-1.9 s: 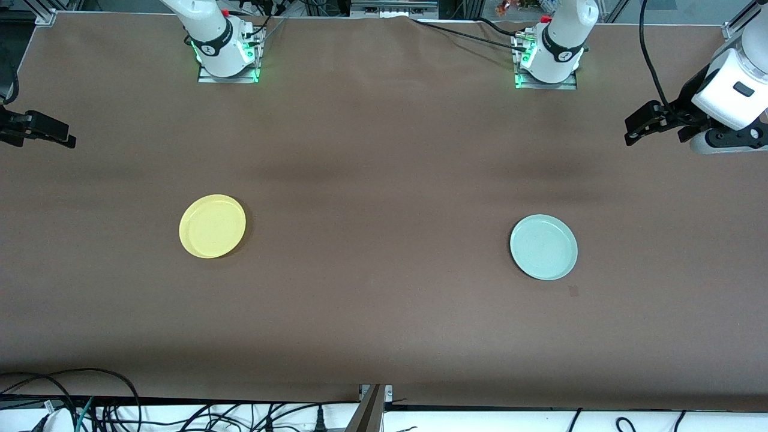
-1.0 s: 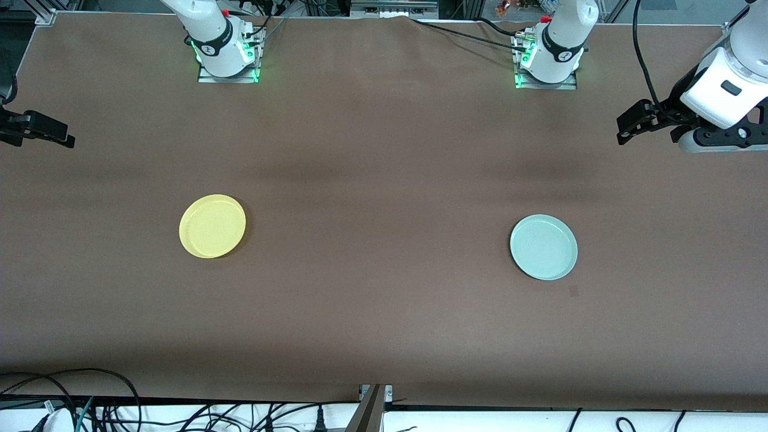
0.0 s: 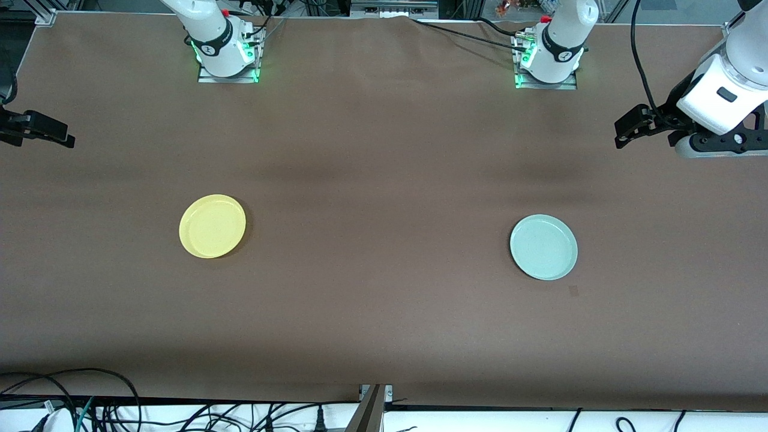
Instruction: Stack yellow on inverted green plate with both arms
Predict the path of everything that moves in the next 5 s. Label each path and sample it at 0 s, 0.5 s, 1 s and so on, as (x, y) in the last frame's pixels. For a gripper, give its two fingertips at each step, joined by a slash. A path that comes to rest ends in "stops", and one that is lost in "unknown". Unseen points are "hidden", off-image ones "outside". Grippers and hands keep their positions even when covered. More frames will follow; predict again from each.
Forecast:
robot's left gripper: (619, 143)/(667, 141) (618, 144)/(667, 142) (618, 144)/(667, 142) (614, 143)/(663, 142) (599, 139)/(649, 141) (598, 139)/(648, 140) (597, 141)/(647, 143) (598, 142)/(647, 144) (597, 143)/(646, 145) (599, 150)/(648, 152) (597, 177)/(641, 175)

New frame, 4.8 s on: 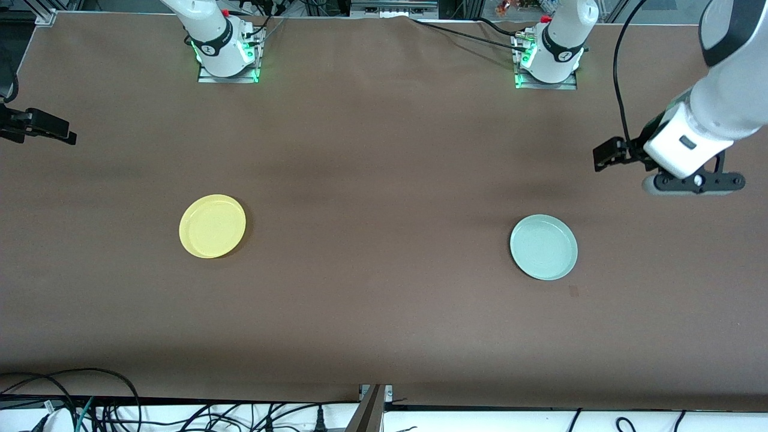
robot's left gripper: (597, 167)/(644, 167) (599, 201)/(640, 198) (591, 240)/(625, 235) (573, 246)/(604, 241) (560, 241)/(589, 238) (558, 237)/(586, 234) (567, 236)/(577, 235) (568, 236)/(577, 236) (569, 236)/(577, 236) (574, 237)/(575, 237) (588, 246)/(589, 246)

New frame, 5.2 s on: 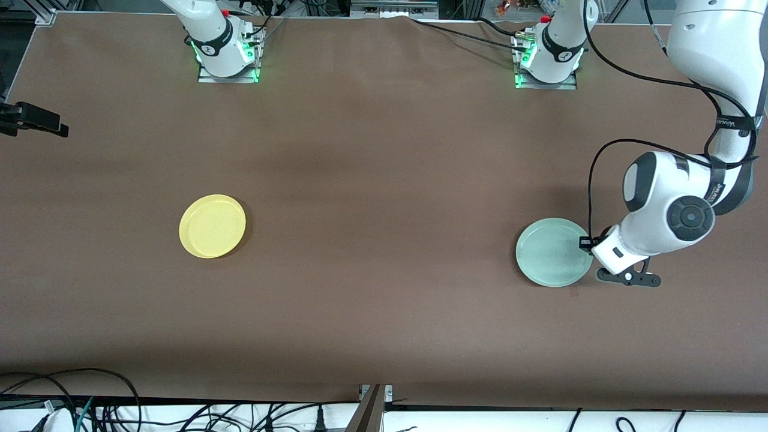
green plate: (554, 252) (520, 252) (486, 251) (455, 248) (426, 244) (402, 237) (388, 226) stops
robot's left gripper: (591, 251)/(592, 251) (563, 256)/(564, 256) (523, 252)/(524, 252) (472, 246)/(473, 246) (428, 239)/(429, 238) (404, 214)/(405, 214) (379, 197)/(386, 193) (345, 180)/(367, 174) (352, 230)/(385, 224) (381, 242)/(414, 226) (466, 232)/(501, 210)

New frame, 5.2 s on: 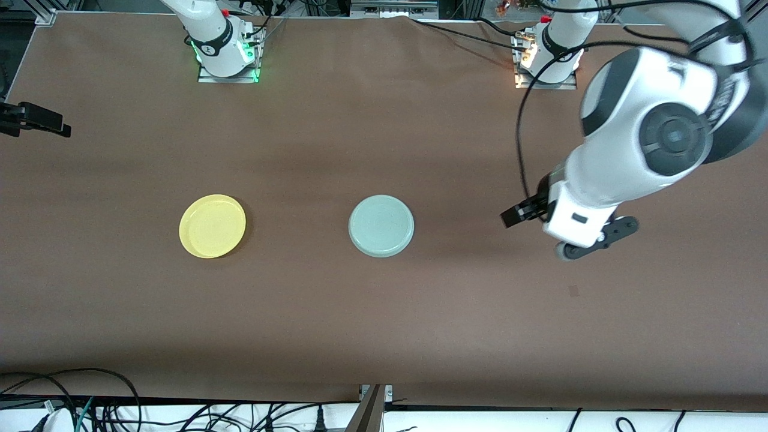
yellow plate: (212, 226) (212, 226) (212, 226) (212, 226) (212, 226) (227, 223) (254, 219) (281, 215) (334, 215) (369, 217) (379, 219)
robot's left gripper: (508, 218)/(548, 201) (591, 167)/(642, 161) (632, 126)/(685, 124) (648, 149)/(696, 151) (655, 137)/(705, 140) (660, 143)/(710, 145) (659, 148)/(710, 150) (657, 148)/(708, 150) (656, 148)/(707, 150) stops
robot's right gripper: (21, 131)/(68, 132) (58, 146)/(101, 145) (86, 194)/(125, 194) (115, 208)/(150, 208) (168, 221)/(196, 224) (181, 227)/(193, 228) (183, 227)/(183, 227) (189, 208)/(190, 208) (302, 211)/(302, 211) (341, 209)/(342, 209) (344, 218)/(345, 218)

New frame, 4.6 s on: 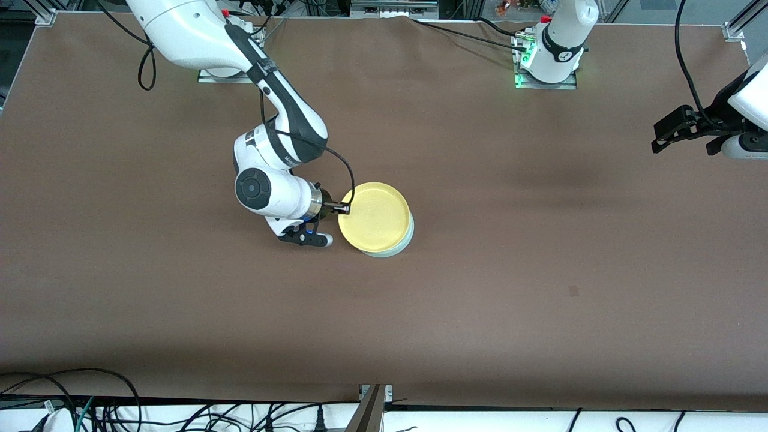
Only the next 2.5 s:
robot's right gripper: (340, 211)/(340, 211) (347, 215)/(347, 215) (338, 214)/(350, 216) (247, 223)/(280, 232) (144, 208)/(185, 214) (85, 153)/(129, 154)

